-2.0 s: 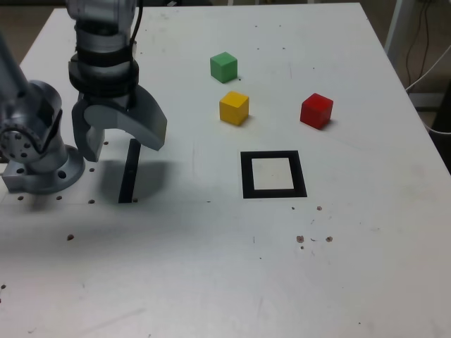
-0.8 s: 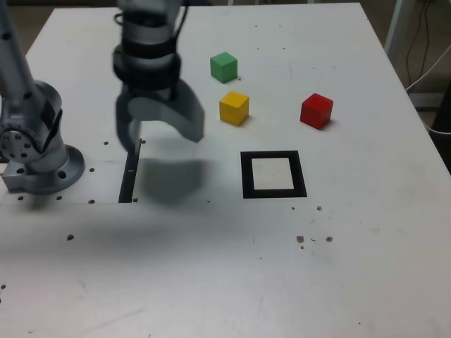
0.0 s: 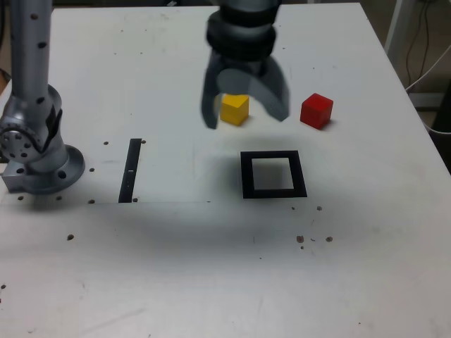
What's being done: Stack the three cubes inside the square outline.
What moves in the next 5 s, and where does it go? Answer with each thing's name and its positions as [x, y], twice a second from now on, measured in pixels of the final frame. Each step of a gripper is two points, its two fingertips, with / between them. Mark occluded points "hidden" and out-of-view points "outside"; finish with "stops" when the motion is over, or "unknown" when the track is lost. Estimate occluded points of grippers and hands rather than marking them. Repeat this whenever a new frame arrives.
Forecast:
red cube: [316, 111] [316, 111] [316, 111] [316, 111] [316, 111] [316, 111] [316, 111] [316, 111] [315, 111] [309, 109] [298, 107]
gripper: [280, 133]/[218, 119] [322, 114]/[263, 100] [346, 102]/[289, 89] [352, 98]/[297, 85] [355, 106]/[302, 85] [352, 104]/[303, 80] [348, 128]/[303, 101] [332, 132]/[299, 111] [321, 125]/[303, 114] [321, 125]/[303, 114] [309, 114]/[290, 103]

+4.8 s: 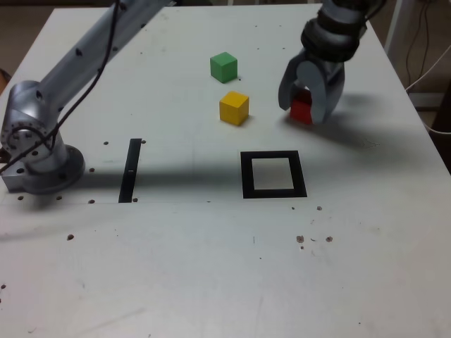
red cube: [306, 108] [286, 107] [275, 118] [268, 143] [268, 159] [271, 168] stops
gripper: [316, 122]/[298, 111] [301, 117]/[280, 108] [289, 132]/[265, 126] [278, 158]/[254, 153] [280, 174]/[256, 169] [308, 185]/[256, 175] [313, 179]/[253, 168] [286, 131]/[226, 122] [275, 100]/[220, 92] [271, 95]/[219, 85] [273, 103]/[224, 84]

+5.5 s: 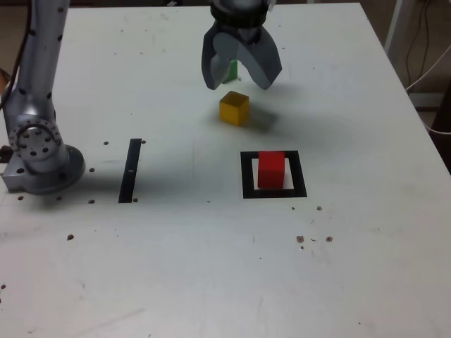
yellow cube: [234, 108] [234, 108] [234, 108] [234, 108] [232, 108] [234, 104] [238, 99] [251, 116] [261, 132] [267, 141] [270, 148]
gripper: [270, 105]/[222, 84] [267, 122]/[220, 101] [259, 124]/[221, 108] [242, 120]/[223, 112] [243, 120]/[224, 112] [243, 114]/[223, 106] [254, 109]/[231, 103] [265, 128]/[240, 122] [274, 145]/[249, 139] [280, 157]/[255, 150] [283, 161]/[258, 154]

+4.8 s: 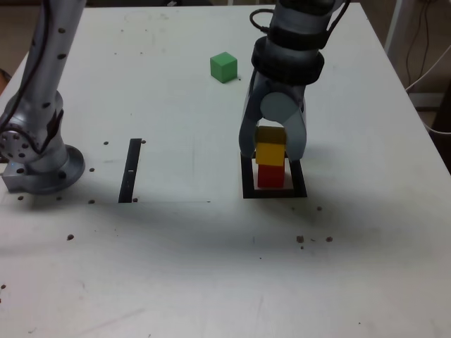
gripper: [283, 159]/[258, 153] [287, 166]/[259, 159] [315, 169]/[253, 154] [304, 131]/[241, 117] [275, 93]/[216, 81] [266, 65]/[213, 56] [264, 52]/[215, 45] [266, 52]/[219, 45] [261, 51]/[216, 47] [254, 57]/[212, 55] [249, 59]/[209, 58]

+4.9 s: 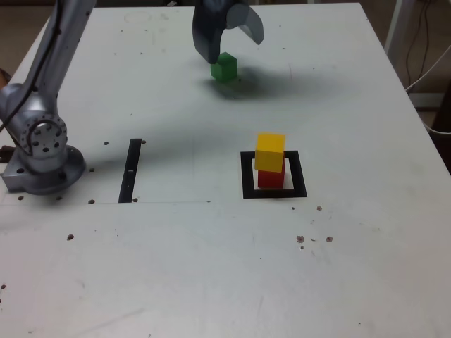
green cube: [224, 68] [224, 68] [224, 68] [224, 68] [224, 68] [225, 67] [226, 65] [227, 57] [234, 49] [240, 59] [252, 84]
gripper: [250, 58]/[210, 57] [247, 62]/[209, 61] [241, 72]/[204, 69] [243, 73]/[207, 71] [240, 74]/[211, 73] [225, 76]/[213, 75] [226, 72]/[215, 72] [226, 65]/[214, 65] [234, 57]/[220, 57] [241, 69]/[225, 68] [254, 95]/[235, 93]

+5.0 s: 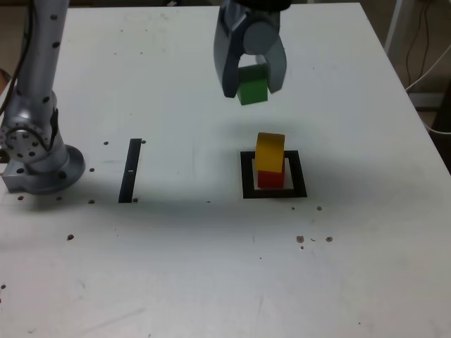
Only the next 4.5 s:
green cube: [252, 84] [265, 102] [268, 113] [269, 121] [271, 130] stops
gripper: [254, 95]/[235, 93] [271, 114]/[251, 112] [273, 123]/[253, 119] [275, 132]/[255, 128] [304, 143]/[255, 132] [313, 147]/[251, 133] [300, 116]/[233, 105] [230, 103]/[163, 92] [177, 129]/[113, 119] [163, 160]/[102, 152]

